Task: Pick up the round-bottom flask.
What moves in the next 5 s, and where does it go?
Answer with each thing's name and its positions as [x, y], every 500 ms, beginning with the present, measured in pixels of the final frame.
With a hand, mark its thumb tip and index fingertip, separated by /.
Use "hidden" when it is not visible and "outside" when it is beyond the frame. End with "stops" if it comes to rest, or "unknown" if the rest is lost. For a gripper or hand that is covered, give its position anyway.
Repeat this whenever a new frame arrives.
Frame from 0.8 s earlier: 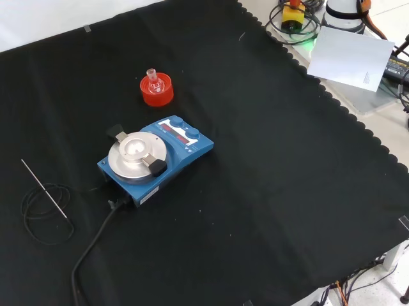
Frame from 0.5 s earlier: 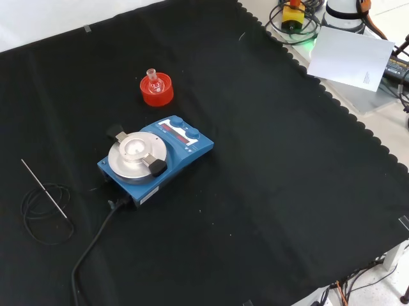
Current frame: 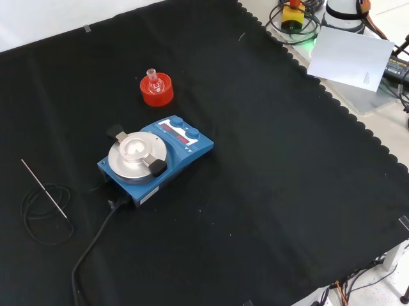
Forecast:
white five-fingered robot hand: outside outside outside outside [148, 18]/[118, 9] [148, 24]/[120, 15] [153, 48]/[128, 42] [158, 65]/[133, 59] [160, 69]/[135, 64] [162, 74]/[137, 68] [161, 75]/[138, 70]

